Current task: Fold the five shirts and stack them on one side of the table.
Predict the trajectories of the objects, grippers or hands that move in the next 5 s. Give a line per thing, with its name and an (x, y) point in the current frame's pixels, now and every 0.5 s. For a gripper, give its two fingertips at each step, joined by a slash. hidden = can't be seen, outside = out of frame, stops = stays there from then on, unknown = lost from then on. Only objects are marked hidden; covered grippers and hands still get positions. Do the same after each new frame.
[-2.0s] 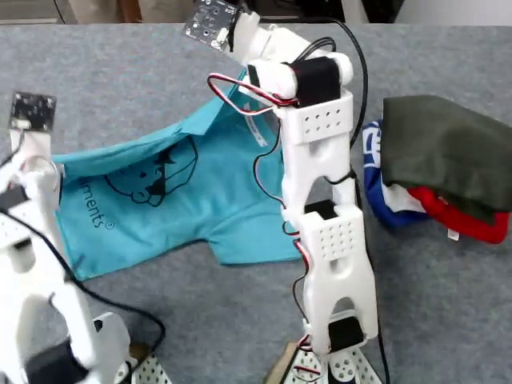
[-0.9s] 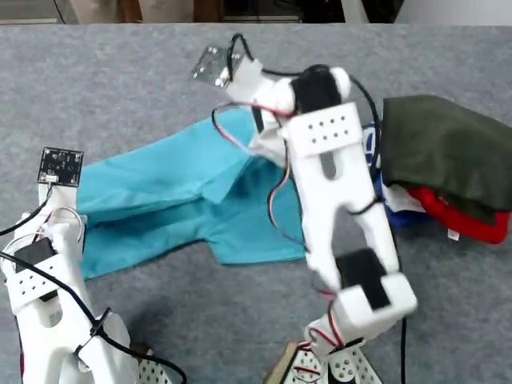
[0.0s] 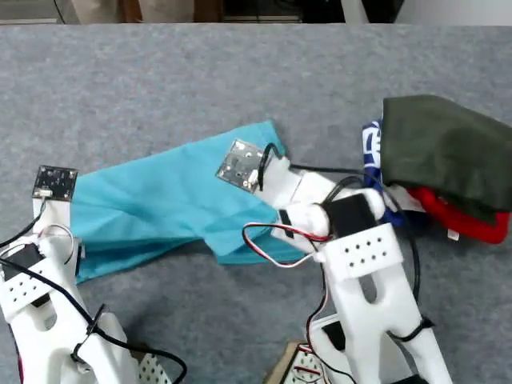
left gripper: (75, 245)/(72, 245) (86, 256)/(77, 254) (87, 262)/(72, 256) (79, 242)/(63, 238) (72, 222)/(54, 221) (70, 216)/(54, 216) (77, 226)/(62, 225) (90, 243)/(74, 242) (90, 265)/(74, 263) (79, 270)/(63, 267) (63, 274)/(49, 276)
right gripper: (281, 230)/(285, 226) (283, 246)/(288, 243) (284, 246)/(290, 242) (274, 199)/(282, 192) (263, 151)/(274, 143) (261, 136)/(273, 127) (262, 131)/(274, 122) (264, 128)/(276, 120) (269, 155)/(280, 145) (270, 152)/(281, 143) (274, 182)/(281, 170)

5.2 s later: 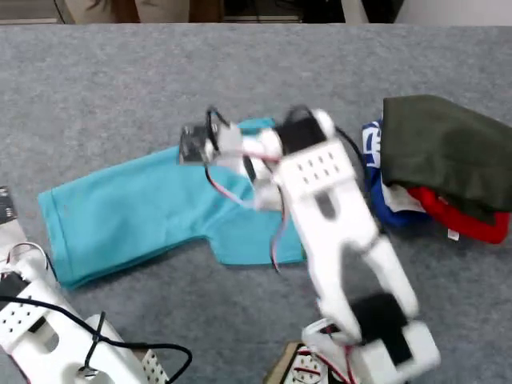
teal T-shirt: (181, 198) (181, 198) (181, 198) (181, 198) (181, 198) (181, 198) (180, 198) (176, 198) (166, 197) (161, 196) (161, 196)
left gripper: (56, 276)/(43, 282) (59, 274)/(45, 280) (62, 272)/(47, 279) (62, 272)/(47, 279) (62, 272)/(47, 279) (62, 272)/(47, 279) (62, 272)/(48, 279) (63, 270)/(49, 278) stops
right gripper: (277, 205)/(281, 191) (273, 246)/(274, 229) (270, 277)/(268, 257) (268, 270)/(266, 249) (265, 269)/(263, 248) (263, 266)/(261, 248) (261, 256)/(261, 251) (258, 238)/(259, 234) (246, 203)/(247, 199) (233, 178)/(234, 172) (229, 165)/(231, 153)

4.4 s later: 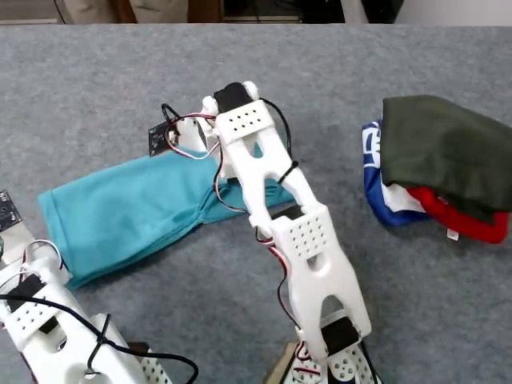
teal T-shirt: (161, 196) (161, 196) (161, 196) (161, 196) (161, 196) (161, 196) (148, 202) (117, 218) (115, 218) (149, 205) (168, 199)
left gripper: (65, 270)/(50, 278) (66, 269)/(52, 276) (67, 268)/(53, 275) (52, 232)/(41, 248) (63, 231)/(51, 253) (72, 236)/(57, 251) (55, 249)/(50, 254) (10, 275)/(8, 278) (15, 229)/(12, 232) (108, 176)/(104, 177) (196, 160)/(192, 160)
right gripper: (234, 181)/(234, 176) (230, 168)/(231, 157) (226, 155)/(228, 138) (240, 185)/(249, 170) (244, 204)/(259, 186) (241, 204)/(260, 186) (258, 204)/(277, 186) (290, 203)/(309, 187) (295, 220)/(315, 204) stops

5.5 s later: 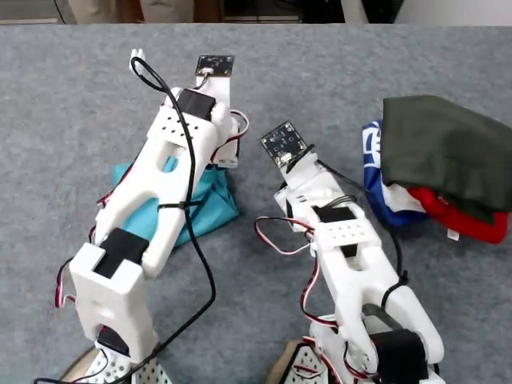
left gripper: (224, 166)/(214, 166) (212, 139)/(189, 142) (150, 162)/(132, 170) (112, 182)/(108, 184) (108, 183)/(104, 186) stops
right gripper: (298, 223)/(318, 207) (298, 222)/(318, 206) (298, 222)/(318, 206) (298, 222)/(318, 206) (274, 202)/(292, 186) (200, 158)/(216, 145) (192, 170)/(206, 158) (198, 183)/(209, 173) (223, 201)/(231, 193) (208, 186)/(215, 180) (188, 191)/(195, 185)

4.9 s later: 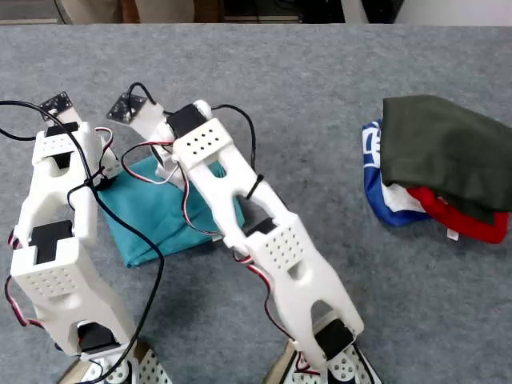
left gripper: (107, 185)/(103, 187) (107, 185)/(103, 187) (107, 185)/(103, 187) (107, 185)/(103, 187) (107, 185)/(103, 187) (107, 185)/(103, 187) (104, 183)/(100, 186) (90, 175)/(84, 180) (76, 167)/(67, 175) (71, 163)/(63, 171) (72, 165)/(64, 173)
right gripper: (184, 186)/(190, 180) (206, 210)/(213, 203) (250, 233)/(256, 227) (225, 202)/(231, 197) (233, 231)/(239, 226) (233, 193)/(241, 187) (231, 168)/(241, 162) (215, 192)/(234, 190) (200, 217)/(227, 218) (189, 210)/(225, 218) (206, 200)/(218, 202)

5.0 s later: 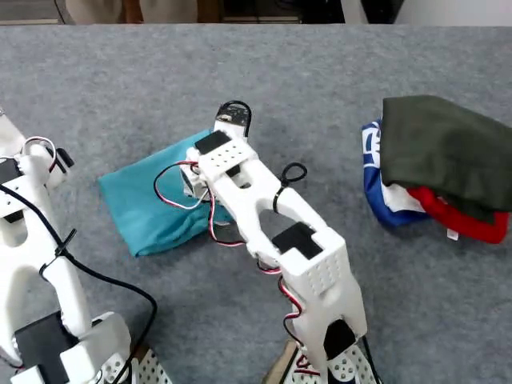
teal T-shirt: (174, 192) (180, 185) (267, 140) (390, 117) (431, 121) (454, 128) (450, 134) stops
left gripper: (72, 165)/(64, 173) (73, 166)/(65, 174) (73, 166)/(65, 174) (73, 167)/(65, 175) (74, 167)/(66, 175) (78, 169)/(71, 177) (92, 169)/(84, 177) (85, 163)/(74, 167) (77, 178)/(67, 180) (91, 210)/(82, 212) (112, 241)/(104, 242)
right gripper: (206, 200)/(218, 202) (221, 171)/(226, 173) (303, 125)/(308, 127) (427, 104)/(432, 106) (476, 119)/(481, 122) (504, 127)/(510, 132) (486, 109)/(500, 116) (473, 73)/(489, 78) (435, 130)/(449, 133) (351, 203)/(365, 205) (308, 232)/(319, 232)

